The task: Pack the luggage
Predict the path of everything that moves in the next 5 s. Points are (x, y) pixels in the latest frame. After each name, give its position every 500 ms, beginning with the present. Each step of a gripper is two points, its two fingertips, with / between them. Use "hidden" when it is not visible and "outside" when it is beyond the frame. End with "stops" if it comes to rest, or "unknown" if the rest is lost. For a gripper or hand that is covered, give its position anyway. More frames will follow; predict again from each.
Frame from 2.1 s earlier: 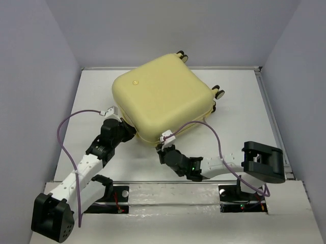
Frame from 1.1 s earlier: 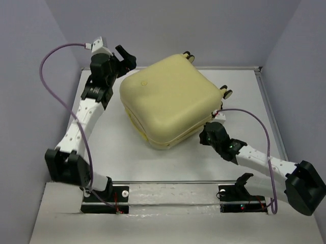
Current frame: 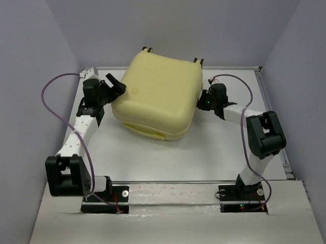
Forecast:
yellow hard-shell suitcase: (158, 96) (157, 95) (155, 94) (154, 94) (154, 94) (153, 93) (153, 93) stops
robot's left gripper: (113, 94)/(125, 86) (120, 92)/(135, 90) (157, 144)/(165, 146) (163, 135)/(172, 137) (164, 129)/(173, 130) (160, 127)/(170, 128) (155, 124)/(165, 124) (161, 130)/(170, 131) (166, 136)/(175, 137) (168, 132)/(177, 134) (168, 126)/(177, 127)
robot's right gripper: (195, 104)/(196, 104) (197, 110)/(198, 110) (193, 132)/(198, 130) (188, 126)/(192, 122) (187, 124)/(187, 124) (185, 131)/(185, 131) (186, 138)/(186, 138) (189, 144)/(190, 144) (187, 129)/(192, 126) (186, 123)/(190, 120) (186, 123)/(186, 123)

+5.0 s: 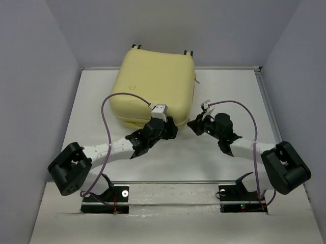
yellow hard-shell suitcase: (154, 90) (154, 90) (155, 89) (155, 89) (155, 89) (156, 89) (157, 88) (159, 90) (162, 90) stops
robot's left gripper: (168, 126)/(177, 127) (170, 126)/(179, 126) (159, 116)/(171, 116) (96, 95)/(106, 88) (99, 104)/(105, 95) (106, 105)/(111, 97) (110, 110)/(116, 102) (114, 116)/(119, 109) (137, 130)/(143, 125) (147, 132)/(156, 127) (156, 125)/(157, 124)
robot's right gripper: (186, 123)/(186, 123) (183, 132)/(183, 132) (166, 148)/(166, 148) (178, 134)/(183, 133) (178, 129)/(185, 128) (178, 124)/(183, 123) (178, 126)/(178, 126) (168, 135)/(168, 135) (182, 135)/(182, 135) (182, 136)/(182, 136) (175, 136)/(175, 136)

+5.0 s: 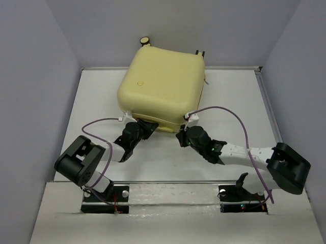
robot's left gripper: (156, 125)/(157, 124) (158, 126)/(160, 124) (143, 122)/(153, 117) (109, 88)/(120, 79) (107, 94)/(116, 83) (116, 107)/(123, 97) (121, 128)/(130, 119) (100, 96)/(106, 85) (117, 90)/(122, 81) (125, 102)/(128, 93) (130, 126)/(136, 117)
robot's right gripper: (175, 136)/(175, 136) (154, 135)/(154, 135) (176, 130)/(177, 130) (204, 113)/(204, 113) (201, 100)/(201, 100) (202, 92)/(202, 92) (197, 82)/(198, 82) (199, 82)/(201, 82) (197, 87)/(199, 88) (194, 82)/(195, 82) (185, 75)/(191, 76)

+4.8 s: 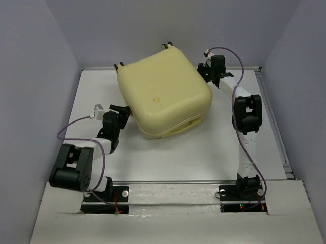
yellow hard-shell suitcase: (164, 93) (162, 97) (160, 100) (160, 101) (160, 101) (160, 100) (159, 99) (160, 99) (162, 97) (164, 93) (165, 92)
robot's left gripper: (126, 116)/(130, 107) (124, 128)/(134, 120) (115, 106)/(126, 99) (134, 125)/(136, 125) (145, 140)/(147, 140) (150, 144)/(152, 144) (154, 144)/(156, 144) (161, 143)/(164, 143) (164, 141)/(167, 141) (170, 132)/(172, 132) (126, 91)/(140, 85)
robot's right gripper: (191, 79)/(194, 79) (183, 77)/(192, 79) (194, 52)/(199, 52) (203, 119)/(203, 119) (198, 123)/(202, 121) (195, 119)/(198, 117) (195, 118)/(195, 118) (180, 135)/(180, 135) (172, 150)/(172, 150) (161, 179)/(161, 179) (168, 165)/(168, 165)

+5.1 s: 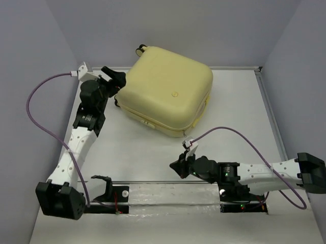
yellow hard-shell suitcase: (165, 92) (165, 92) (165, 92) (160, 96) (156, 100) (157, 100) (157, 100) (159, 101) (160, 102) (160, 101) (162, 99)
robot's left gripper: (113, 83)/(126, 74) (110, 89)/(118, 77) (117, 81)/(120, 73) (112, 100)/(114, 92) (108, 104)/(112, 96) (110, 113)/(114, 104) (111, 111)/(115, 103) (115, 115)/(119, 108) (95, 102)/(107, 94) (171, 139)/(172, 139) (193, 138)/(194, 138)
robot's right gripper: (169, 164)/(169, 164) (175, 165)/(175, 165) (180, 157)/(182, 156) (189, 135)/(194, 135) (201, 126)/(206, 125) (196, 128)/(201, 126) (197, 128)/(198, 128) (200, 130)/(201, 129) (200, 130)/(200, 129) (200, 129)/(200, 129) (202, 130)/(203, 130)

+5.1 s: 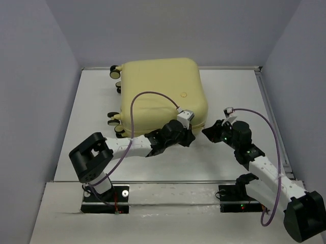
yellow hard-shell suitcase: (162, 99) (166, 95) (167, 96) (167, 96) (167, 96) (167, 96) (168, 96) (169, 96) (169, 98) (169, 100) (166, 102)
robot's left gripper: (194, 136)/(194, 136) (206, 125)/(206, 125) (150, 99)/(161, 98) (104, 116)/(112, 104) (111, 112)/(115, 100) (110, 103)/(114, 93) (112, 99)/(115, 88) (113, 86)/(113, 85) (113, 93)/(113, 92) (113, 105)/(114, 104) (121, 115)/(122, 114)
robot's right gripper: (202, 132)/(202, 131) (195, 138)/(196, 138) (190, 140)/(191, 140) (190, 140)/(190, 140) (189, 142)/(189, 141) (189, 142)/(189, 142) (189, 142)/(189, 142) (184, 143)/(184, 143) (158, 139)/(159, 138) (132, 144)/(133, 143) (146, 166)/(153, 157)

